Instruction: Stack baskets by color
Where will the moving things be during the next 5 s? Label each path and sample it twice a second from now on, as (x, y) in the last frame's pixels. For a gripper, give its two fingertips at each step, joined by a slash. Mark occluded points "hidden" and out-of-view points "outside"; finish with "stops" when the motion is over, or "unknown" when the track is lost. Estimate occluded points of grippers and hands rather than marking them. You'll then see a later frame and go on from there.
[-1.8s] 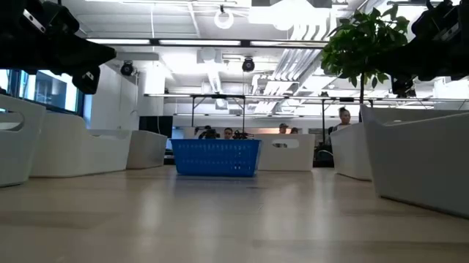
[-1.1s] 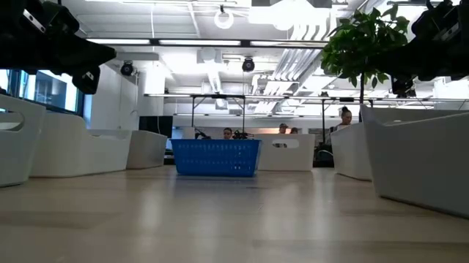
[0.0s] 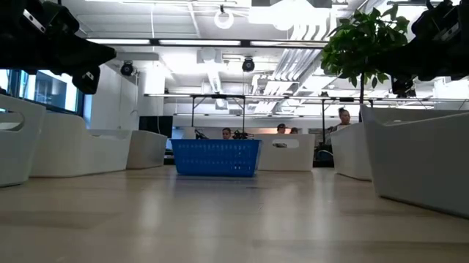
robot's left gripper: (115, 53)/(115, 53) (115, 54)/(115, 54) (115, 53)/(115, 53) (115, 53)/(115, 53) (115, 53)/(115, 53) (115, 53)/(115, 53) (115, 53)/(115, 53) (115, 53)/(115, 53) (115, 28)/(115, 28) outside outside
robot's right gripper: (364, 65)/(364, 65) (364, 65)/(364, 65) (364, 65)/(364, 65) (364, 65)/(364, 65) (364, 65)/(364, 65) outside outside outside/(340, 3) outside outside outside

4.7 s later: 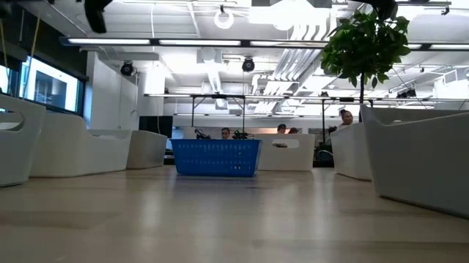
white plastic basket: (384, 151) (384, 151) (384, 151) (384, 151) (384, 151) (384, 151) (384, 151) (382, 146) (380, 138) (339, 93) (289, 41)
robot's right gripper: outside outside outside (330, 0)/(331, 28) (387, 74)/(379, 91) (395, 115)/(382, 120) (393, 141)/(383, 141) (381, 139)/(381, 140) (381, 139)/(381, 139) (313, 50)/(313, 50) outside

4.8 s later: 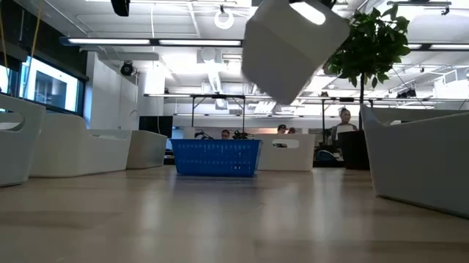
white plastic basket: (293, 46) (284, 35) (283, 34) (282, 49) (282, 91) (284, 120) (287, 130) (290, 133) (290, 138) stops
robot's right gripper: (287, 3)/(287, 3) outside outside (273, 4)/(273, 4) (262, 82)/(262, 82) (274, 110)/(274, 110) (274, 122)/(274, 122) (277, 123)/(277, 123) (275, 123)/(275, 123) (281, 103)/(281, 107) (292, 36)/(291, 53)

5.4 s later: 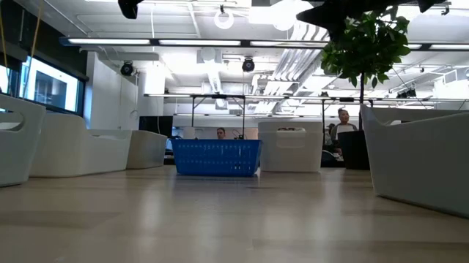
white plastic basket: (66, 145) (66, 145) (66, 145) (66, 145) (66, 145) (66, 145) (64, 141) (84, 101) (143, 32) (189, 16) (200, 21)
robot's left gripper: outside outside outside (48, 87)/(25, 78) (17, 122)/outside (12, 131)/outside outside (28, 83)/(28, 83) (135, 3)/(135, 3) outside outside
robot's right gripper: (299, 1)/(295, 18) (296, 0)/(294, 18) (296, 1)/(294, 18) (297, 7)/(295, 24) (298, 11)/(296, 27) (299, 13)/(297, 30) (299, 13)/(297, 30) (299, 13)/(297, 30) (299, 13)/(297, 30) (297, 1)/(294, 19) outside/(293, 17)

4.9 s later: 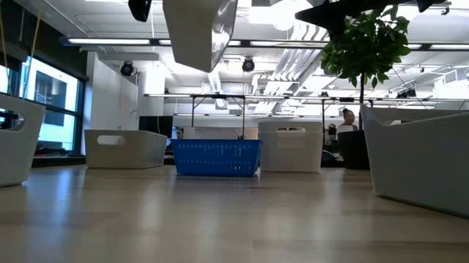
white plastic basket: (290, 142) (290, 142) (290, 142) (290, 142) (290, 142) (290, 142) (276, 142) (272, 142) (266, 141) stops
white plastic basket: (199, 22) (202, 19) (225, 30) (267, 54) (282, 77) (281, 99) (276, 109) (270, 115) (264, 120) (262, 122) (262, 128)
white plastic basket: (290, 152) (290, 152) (290, 152) (290, 152) (290, 152) (290, 152) (276, 152) (272, 152) (266, 152) stops
robot's left gripper: outside outside (215, 12)/(215, 12) (259, 47)/(259, 47) (275, 87)/(275, 87) (267, 97)/(267, 97) (262, 107)/(262, 107) (253, 111)/(253, 111) (243, 114)/(243, 114) (244, 113)/(243, 113) (251, 107)/(248, 110)
robot's right gripper: outside/(293, 17) outside/(293, 17) outside outside outside outside outside outside outside stops

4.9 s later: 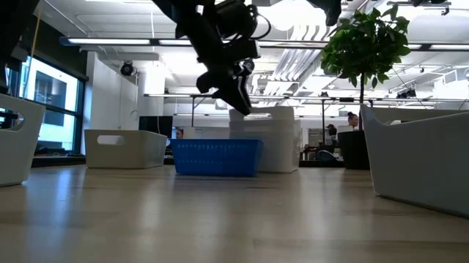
robot's left gripper: (249, 109)/(247, 111) (251, 86)/(247, 89) (235, 34)/(236, 24) outside outside outside outside outside (189, 22)/(191, 10) (194, 102)/(195, 98) (183, 82)/(176, 75)

